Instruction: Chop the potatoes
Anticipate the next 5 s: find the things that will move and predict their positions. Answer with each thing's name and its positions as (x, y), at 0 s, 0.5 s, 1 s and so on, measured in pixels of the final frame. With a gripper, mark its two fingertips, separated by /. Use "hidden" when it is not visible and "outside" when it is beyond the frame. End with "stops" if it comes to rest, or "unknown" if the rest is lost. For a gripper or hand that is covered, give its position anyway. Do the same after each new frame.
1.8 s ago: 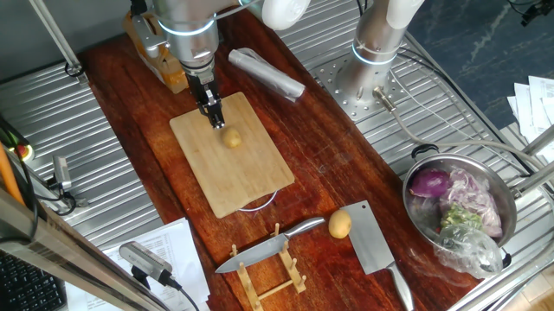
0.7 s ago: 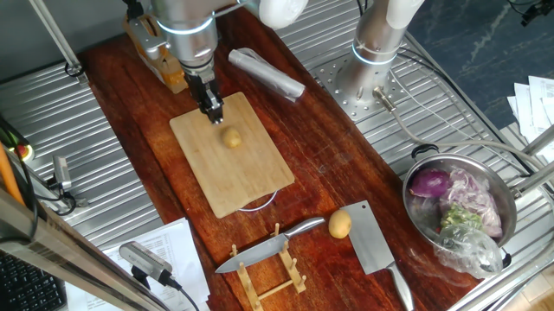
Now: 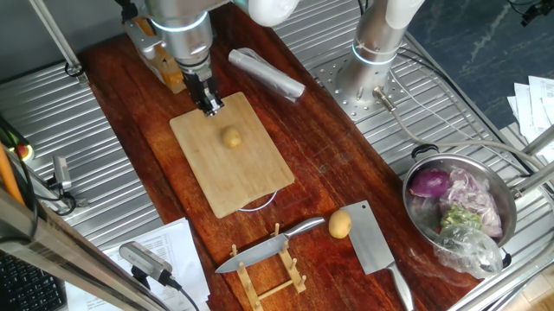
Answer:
gripper: (209, 116)/(209, 116) (213, 130)/(213, 130) (221, 142)/(221, 142) (221, 143)/(221, 143) (236, 178)/(229, 171) (238, 181)/(233, 175) (244, 195)/(239, 189) (252, 208)/(242, 198) (253, 217)/(245, 207) (260, 237)/(252, 225) (261, 236)/(252, 226)

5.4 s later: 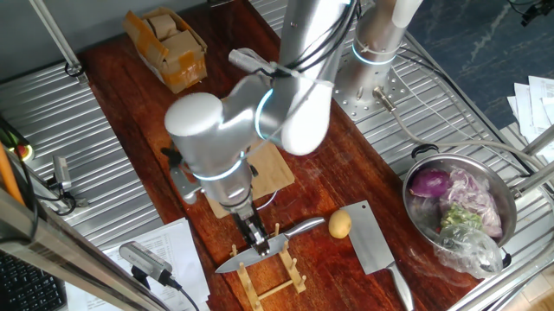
gripper: (263, 250)/(256, 239) (265, 256)/(258, 245) (265, 251)/(256, 241) (268, 250)/(260, 239) (269, 253)/(260, 243) (270, 257)/(262, 246) (271, 260)/(265, 252) (270, 259)/(266, 254) (268, 256)/(267, 255) stops

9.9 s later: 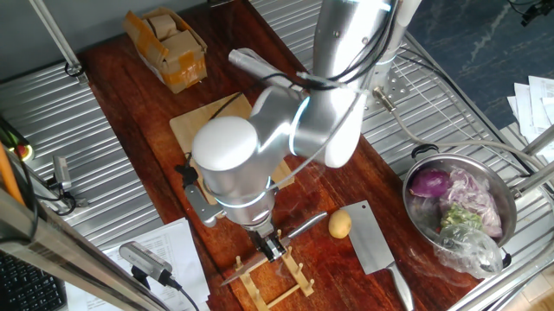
steel chef's knife: (274, 248) (274, 238) (275, 239) (275, 234) (273, 220) (271, 206) (269, 194) (267, 184) (265, 178) (257, 156) (253, 153)
gripper: (270, 253)/(270, 252) (271, 241)/(271, 241) (270, 243)/(270, 243) (271, 238)/(270, 238) (270, 218)/(270, 218) (269, 219)/(269, 219) (265, 196)/(265, 195) (262, 188)/(262, 188) (261, 186)/(261, 186) (252, 158)/(252, 157) (251, 158)/(251, 158)

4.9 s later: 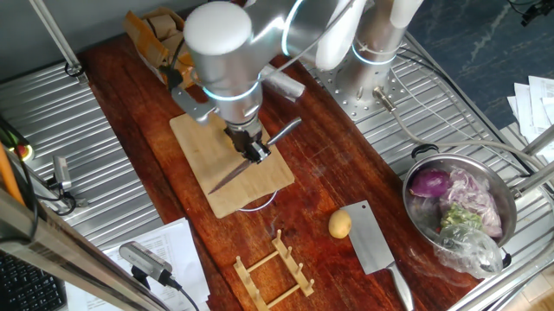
steel chef's knife: (255, 156) (248, 139) (244, 128) (242, 122) (236, 113) (232, 116) (229, 119) (230, 122) (231, 124) stops
gripper: (251, 160)/(251, 160) (243, 143)/(243, 143) (241, 128)/(240, 128) (240, 127)/(240, 126) (234, 115)/(234, 114) (231, 116)/(231, 116) (222, 123)/(222, 123) (225, 126)/(225, 126) (228, 129)/(228, 129) stops

